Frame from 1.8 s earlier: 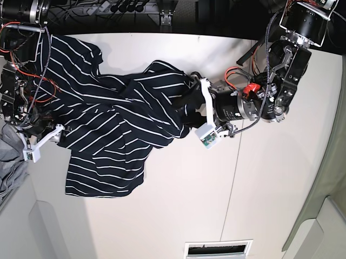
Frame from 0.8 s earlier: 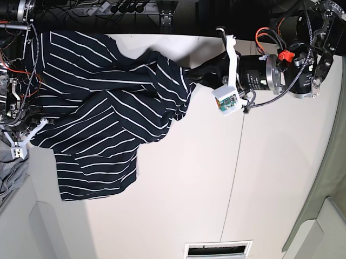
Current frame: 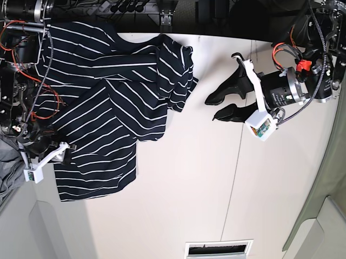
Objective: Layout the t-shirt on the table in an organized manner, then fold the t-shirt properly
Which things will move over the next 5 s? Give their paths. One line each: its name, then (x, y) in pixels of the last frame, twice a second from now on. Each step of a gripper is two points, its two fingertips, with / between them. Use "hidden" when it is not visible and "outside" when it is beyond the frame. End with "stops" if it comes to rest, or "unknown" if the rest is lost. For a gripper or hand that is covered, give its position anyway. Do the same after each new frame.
navy white-striped t-shirt: (97, 107) (97, 107) (98, 106) (112, 104) (127, 102) (132, 104) (137, 107) (143, 109) (147, 111) stops
robot's left gripper: (220, 126)/(208, 112) (193, 120)/(181, 108) (188, 94)/(187, 94) (240, 123)/(239, 122) (237, 119)/(233, 114) (236, 129)/(234, 128) (216, 84)/(215, 82) (258, 137)/(256, 136) (264, 152)/(263, 151) (249, 153)/(247, 151) (242, 121)/(240, 120)
robot's right gripper: (64, 174)/(51, 171) (101, 156)/(88, 154) (97, 156)/(83, 154) (64, 150)/(51, 148) (70, 157)/(57, 154) (87, 167)/(87, 167) (135, 142)/(134, 142) (123, 180)/(123, 180) (99, 175)/(99, 175) (128, 124)/(128, 124) (79, 141)/(79, 141)

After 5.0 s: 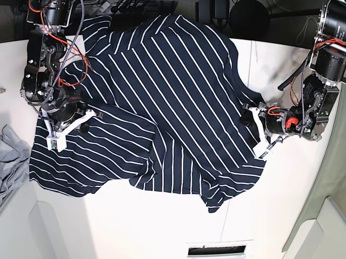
navy white-striped t-shirt: (149, 113) (149, 111) (153, 115) (157, 120) (161, 124) (161, 123) (166, 123) (183, 120) (194, 118) (190, 116) (179, 114)
robot's left gripper: (242, 121)/(240, 120) (200, 92)/(199, 91) (137, 86)/(135, 85) (159, 130)/(158, 129) (188, 119)/(184, 117) (178, 180)/(173, 176) (202, 161)/(199, 159) (262, 150)/(259, 148) (263, 137)/(261, 135) (263, 177)/(261, 175) (268, 141)/(266, 139)
robot's right gripper: (79, 141)/(79, 141) (102, 157)/(102, 157) (155, 161)/(155, 161) (143, 177)/(143, 177) (135, 116)/(135, 116) (133, 87)/(133, 87) (126, 82)/(126, 82) (81, 102)/(81, 102) (85, 148)/(85, 148) (138, 104)/(138, 104) (101, 102)/(101, 102)

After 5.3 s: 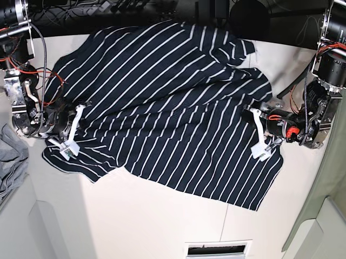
navy white-striped t-shirt: (165, 111) (158, 110) (158, 110) (159, 110) (165, 111) (177, 111) (189, 111) (189, 111) (188, 111) (179, 111) (177, 111)
robot's left gripper: (243, 120)/(241, 119) (239, 162)/(237, 161) (286, 141)/(275, 137) (277, 139)/(264, 136) (305, 134)/(304, 133) (332, 139)/(331, 138) (307, 159)/(296, 153) (327, 123)/(316, 122) (325, 95)/(315, 97) (316, 114)/(307, 118) (297, 123)/(296, 123)
robot's right gripper: (79, 132)/(79, 132) (79, 162)/(79, 162) (87, 116)/(87, 116) (94, 107)/(94, 107) (91, 108)/(91, 108) (79, 120)/(79, 120) (67, 145)/(67, 145) (118, 107)/(118, 107) (109, 101)/(109, 101) (94, 101)/(94, 101) (97, 101)/(97, 102)

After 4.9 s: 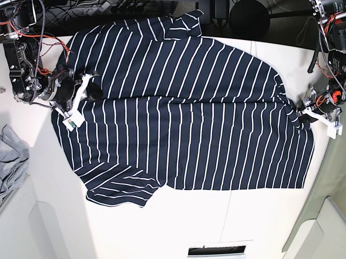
robot's left gripper: (303, 122)/(296, 124) (327, 144)/(326, 144) (248, 160)/(247, 160) (282, 168)/(272, 165) (297, 148)/(282, 147) (285, 143)/(285, 143) (316, 140)/(316, 140) (345, 96)/(344, 96) (334, 87)/(334, 87) (327, 82)/(326, 82) (325, 81)/(325, 81)
robot's right gripper: (97, 101)/(97, 102) (97, 101)/(97, 101) (98, 101)/(97, 102) (98, 101)/(97, 101) (98, 101)/(98, 101) (98, 101)/(98, 101) (96, 100)/(96, 100) (78, 111)/(77, 111) (37, 132)/(26, 132) (48, 64)/(35, 65) (78, 60)/(68, 61)

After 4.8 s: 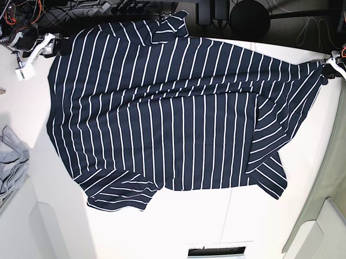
navy white-striped t-shirt: (173, 110) (172, 109) (166, 111) (159, 113) (158, 112) (158, 110) (158, 109) (159, 109) (155, 124) stops
robot's left gripper: (326, 82)/(325, 82) (326, 82)/(325, 82) (328, 93)/(328, 93) (325, 89)/(325, 89) (322, 87)/(322, 87) (320, 86)/(320, 86) (314, 83)/(314, 83) (287, 82)/(287, 82) (272, 113)/(271, 113) (274, 99)/(273, 99) (279, 87)/(278, 86)
robot's right gripper: (64, 62)/(51, 62) (70, 72)/(70, 72) (34, 97)/(33, 97) (35, 106)/(30, 107) (39, 75)/(27, 76) (34, 58)/(23, 57) (52, 91)/(52, 91) (68, 106)/(68, 106) (58, 137)/(58, 137) (33, 121)/(28, 121) (42, 76)/(30, 76)

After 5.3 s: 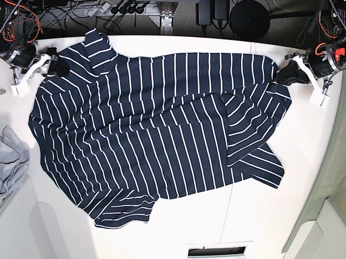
navy white-striped t-shirt: (152, 125) (150, 123) (148, 109) (150, 119) (152, 129) (155, 137) (155, 137) (155, 137) (155, 136) stops
robot's left gripper: (278, 87)/(278, 87) (285, 90)/(284, 90) (307, 70)/(306, 70) (319, 78)/(319, 78) (305, 95)/(305, 95) (292, 99)/(291, 98) (305, 110)/(302, 110) (300, 93)/(289, 91) (296, 76)/(284, 78) (276, 89)/(265, 91) (294, 73)/(292, 72)
robot's right gripper: (63, 79)/(51, 78) (56, 68)/(56, 68) (46, 48)/(46, 48) (34, 66)/(33, 66) (27, 114)/(27, 114) (44, 138)/(42, 138) (30, 146)/(21, 143) (23, 134)/(13, 130) (17, 107)/(3, 99) (34, 111)/(24, 104) (23, 95)/(23, 95)

